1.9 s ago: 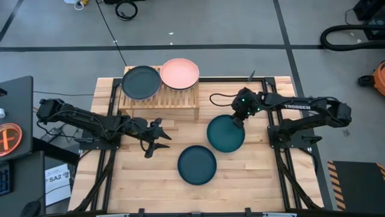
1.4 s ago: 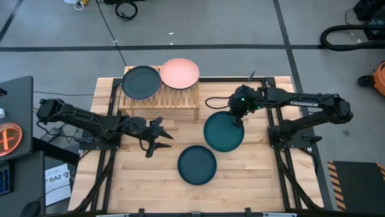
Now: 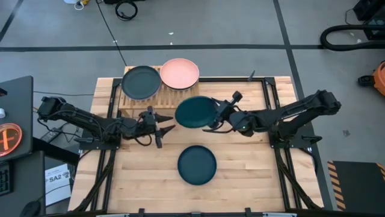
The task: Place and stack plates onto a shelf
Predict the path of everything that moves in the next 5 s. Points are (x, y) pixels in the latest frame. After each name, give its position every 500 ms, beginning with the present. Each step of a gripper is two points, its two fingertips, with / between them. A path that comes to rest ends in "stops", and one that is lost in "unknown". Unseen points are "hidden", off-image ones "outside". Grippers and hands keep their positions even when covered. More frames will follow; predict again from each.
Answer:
teal green plate: (197, 112) (193, 112) (190, 112) (187, 112) (186, 114) (185, 115) (185, 116) (186, 117) (187, 124) (186, 115) (157, 70)
robot's left gripper: (174, 119)/(176, 126) (169, 110)/(173, 116) (168, 108)/(172, 114) (167, 108)/(171, 113) (168, 109)/(169, 110) (168, 109)/(169, 109) (168, 109)/(169, 110) (168, 109)/(169, 110) (172, 115)/(172, 115) (174, 107)/(174, 107) (141, 63)/(141, 63)
robot's right gripper: (212, 98)/(212, 98) (206, 98)/(206, 98) (207, 99)/(207, 99) (203, 101)/(203, 101) (201, 103)/(202, 102) (198, 106)/(200, 104) (196, 110)/(202, 101) (203, 114)/(209, 104) (225, 121)/(228, 110) (225, 132)/(227, 122) (221, 138)/(223, 128)

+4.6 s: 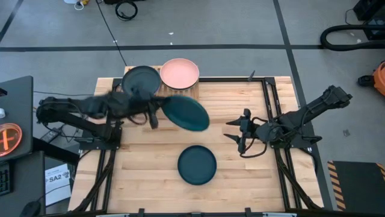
teal green plate: (185, 113) (150, 60) (146, 63) (145, 68) (145, 71) (144, 72) (143, 73) (142, 76) (141, 80) stops
robot's left gripper: (170, 100)/(171, 101) (132, 56)/(132, 57) (123, 59)/(124, 59) (129, 66)/(129, 66) (129, 68)/(129, 68) (128, 69)/(129, 69) (128, 69)/(129, 69) (126, 69)/(130, 69) (125, 68)/(131, 69) (127, 68)/(132, 70) (129, 78)/(133, 83)

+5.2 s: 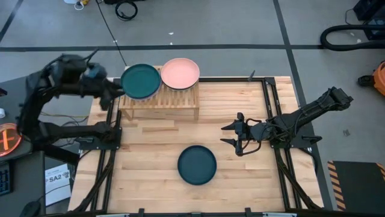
robot's left gripper: (124, 87)/(127, 92) (145, 106)/(145, 111) (160, 123)/(158, 129) (160, 127)/(160, 133) stops
robot's right gripper: (220, 139)/(221, 129) (220, 139)/(221, 129) (220, 139)/(221, 129) (218, 138)/(219, 129) (212, 137)/(213, 127) (200, 141)/(201, 131) (196, 147)/(198, 138) (201, 148)/(203, 140) (205, 154)/(206, 146) (205, 151)/(205, 149) (205, 154)/(205, 153)

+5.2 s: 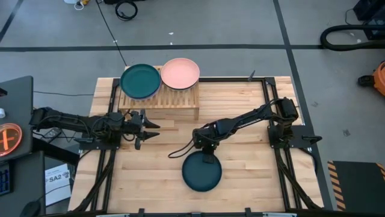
dark blue plate: (202, 171) (199, 169) (187, 157) (176, 111) (180, 75) (183, 58) (182, 68) (181, 71) (180, 72) (180, 74) (180, 76)
robot's right gripper: (204, 154)/(204, 153) (199, 151)/(199, 151) (188, 137)/(188, 137) (183, 94)/(183, 93) (193, 47)/(193, 47) (198, 50)/(199, 50) (196, 60)/(196, 60) (194, 64)/(194, 64) (194, 64)/(194, 64) (193, 65)/(195, 64) (190, 69)/(193, 66)

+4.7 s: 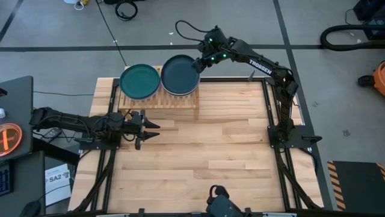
robot's left gripper: (160, 128)/(160, 134) (160, 128)/(160, 134) (160, 128)/(160, 134) (160, 127)/(160, 134) (157, 127)/(156, 133) (153, 125)/(152, 132) (153, 125)/(152, 132) (153, 125)/(152, 132) (153, 125)/(152, 132) (153, 125)/(152, 131) (151, 121)/(151, 128)
robot's right gripper: (191, 67)/(194, 65) (191, 67)/(195, 63) (192, 65)/(196, 62) (207, 75)/(209, 69) (225, 102)/(225, 94) (242, 111)/(241, 104) (248, 117)/(246, 110) (247, 120)/(246, 113) (241, 124)/(240, 117) stops

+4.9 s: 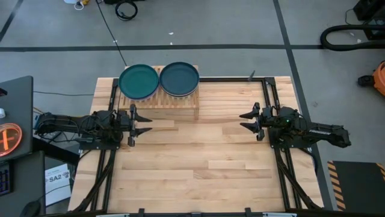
robot's left gripper: (153, 122)/(152, 128) (145, 120)/(145, 127) (145, 121)/(144, 128) (145, 121)/(144, 128) (150, 123)/(149, 130) (150, 124)/(150, 130) (150, 120)/(151, 126) stops

